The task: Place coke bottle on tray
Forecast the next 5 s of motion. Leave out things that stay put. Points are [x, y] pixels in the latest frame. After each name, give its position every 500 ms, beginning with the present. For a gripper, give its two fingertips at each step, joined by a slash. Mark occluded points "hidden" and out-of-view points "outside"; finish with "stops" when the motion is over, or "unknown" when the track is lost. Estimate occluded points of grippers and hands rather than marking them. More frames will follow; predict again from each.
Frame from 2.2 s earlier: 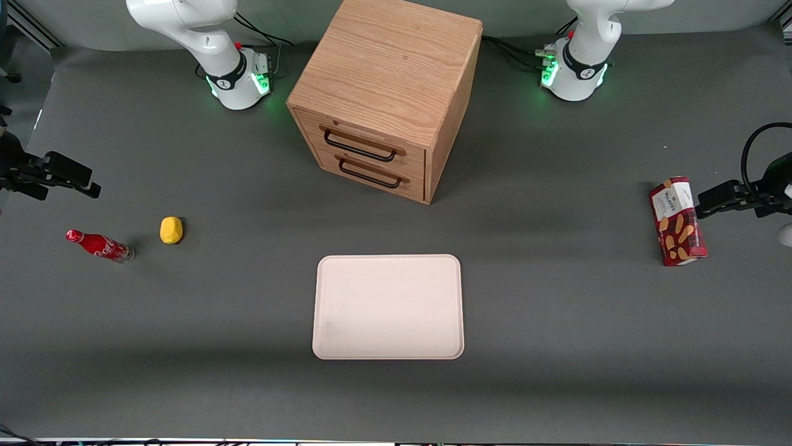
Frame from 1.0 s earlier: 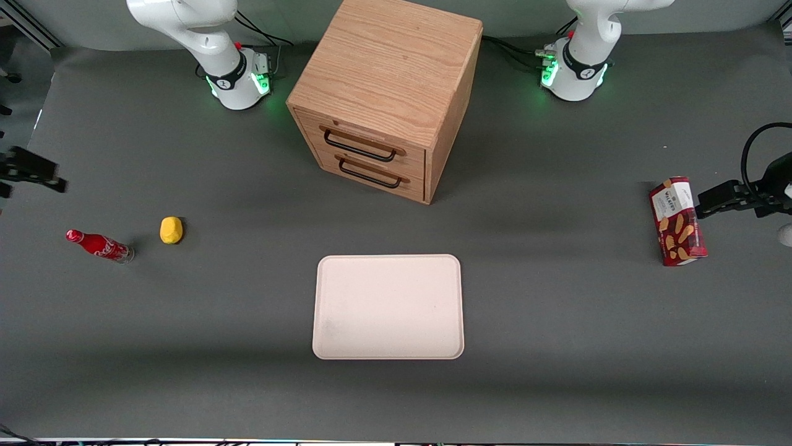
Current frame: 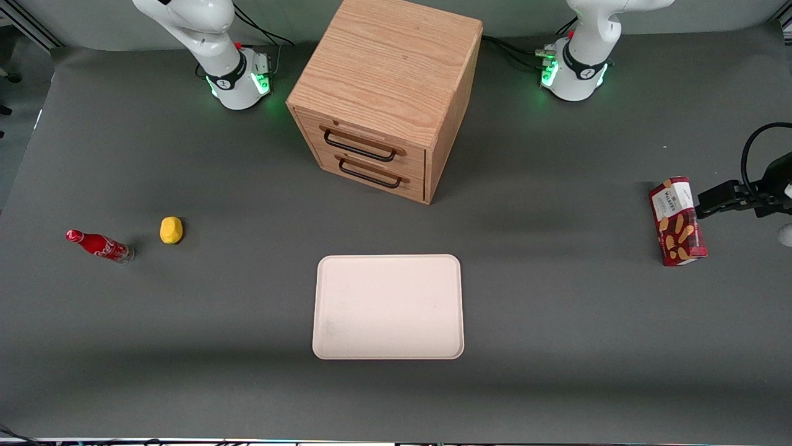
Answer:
red coke bottle: [104, 248] [104, 248] [104, 248] [104, 248] [104, 248] [104, 248] [101, 248] [80, 246] [38, 222] [30, 208] [92, 211]
gripper: outside outside outside/[41, 231] [44, 242]/[82, 236] [59, 240]/[95, 235] [71, 240]/[93, 237] [77, 240]/[89, 238] [48, 241]/[61, 238] outside/[1, 209] outside [42, 202]/[60, 198]

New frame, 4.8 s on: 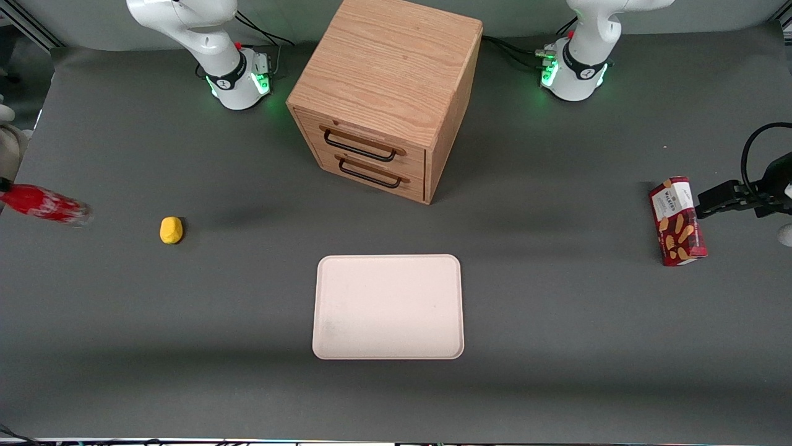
red coke bottle: [47, 204] [177, 223] [283, 227] [316, 256] [322, 297] [326, 306] [330, 316] stops
gripper: outside/[16, 190] [141, 214]/[158, 211] [260, 215]/[276, 217] [293, 250]/[308, 252] [305, 291]/[318, 294] [313, 308]/[326, 311] [316, 312]/[328, 314] [303, 310]/[337, 317] [257, 255]/[302, 265] [162, 195]/[215, 201] [61, 181]/[116, 179]

